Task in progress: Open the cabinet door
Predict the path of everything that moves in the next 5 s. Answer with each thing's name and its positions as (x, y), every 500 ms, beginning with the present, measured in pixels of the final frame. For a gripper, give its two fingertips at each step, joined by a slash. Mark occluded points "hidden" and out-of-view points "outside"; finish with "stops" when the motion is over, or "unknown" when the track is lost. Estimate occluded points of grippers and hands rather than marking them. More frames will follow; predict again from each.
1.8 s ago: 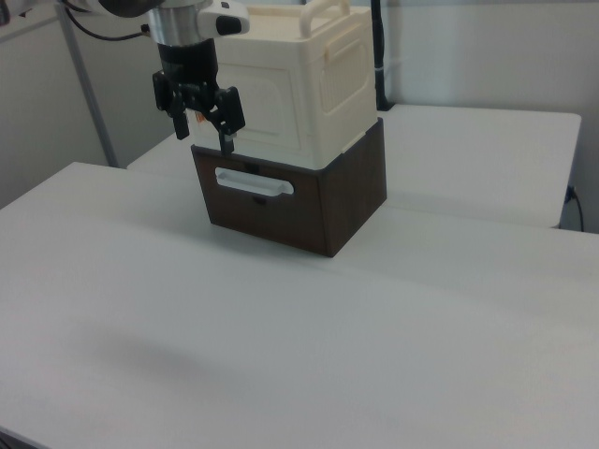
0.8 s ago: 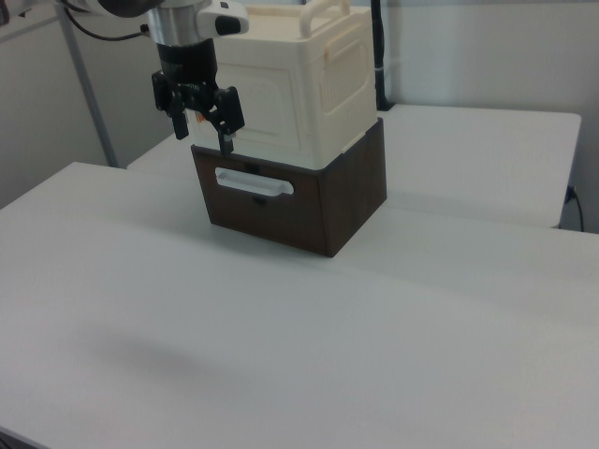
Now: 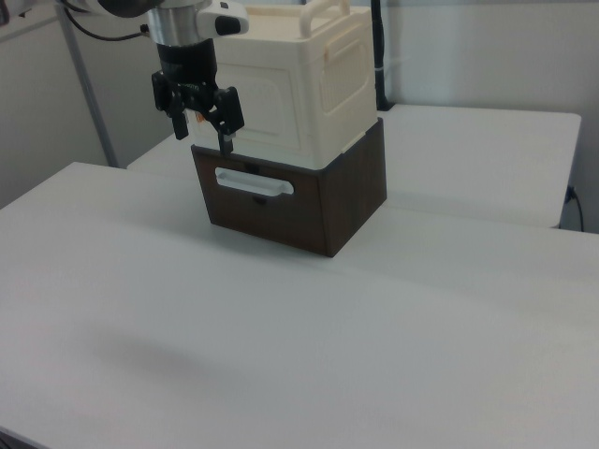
gripper: (226, 153)/(186, 139) (226, 154)/(185, 140) (226, 154)/(185, 140) (226, 154)/(185, 140) (225, 154)/(184, 140) (214, 155)/(173, 142) (220, 159)/(179, 147) (216, 149)/(176, 140) (214, 134)/(174, 126) (209, 128)/(170, 121) (210, 130)/(172, 123)

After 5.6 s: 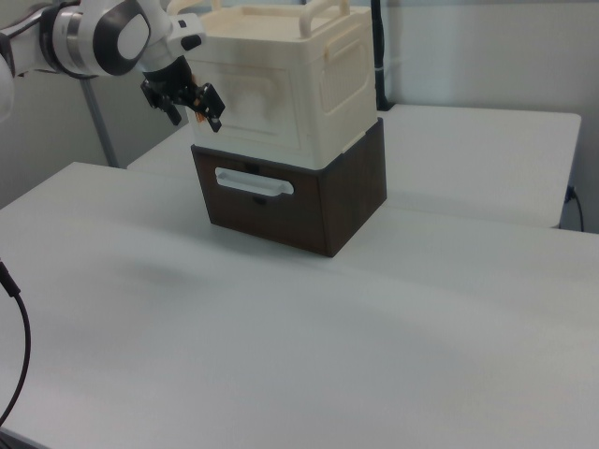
cream cabinet door with orange handle: (241, 104) (241, 104) (241, 104) (241, 104) (241, 104) (241, 104) (241, 104) (240, 104) (238, 107) (233, 114) (228, 121)
gripper: (217, 129)/(181, 123) (216, 129)/(182, 122) (221, 124)/(189, 114) (218, 111)/(188, 101) (206, 105)/(181, 95) (208, 99)/(191, 93) (196, 95)/(192, 93) (196, 94)/(192, 92) (189, 101)/(184, 99) (171, 126)/(163, 124) (192, 152)/(160, 144)

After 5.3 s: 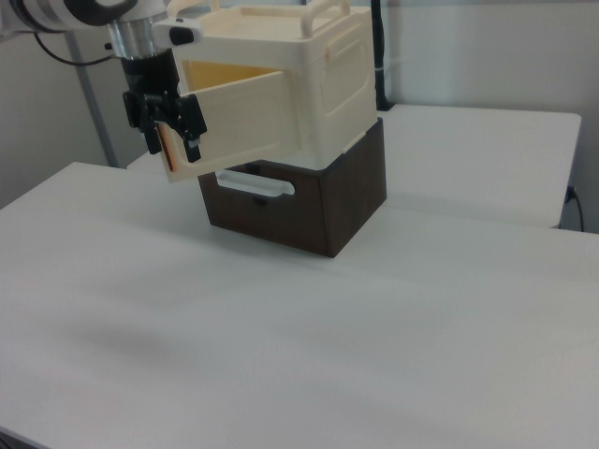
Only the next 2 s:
gripper: (194, 161)/(159, 153) (197, 160)/(159, 152) (209, 161)/(171, 153) (226, 155)/(188, 146) (232, 156)/(195, 146)

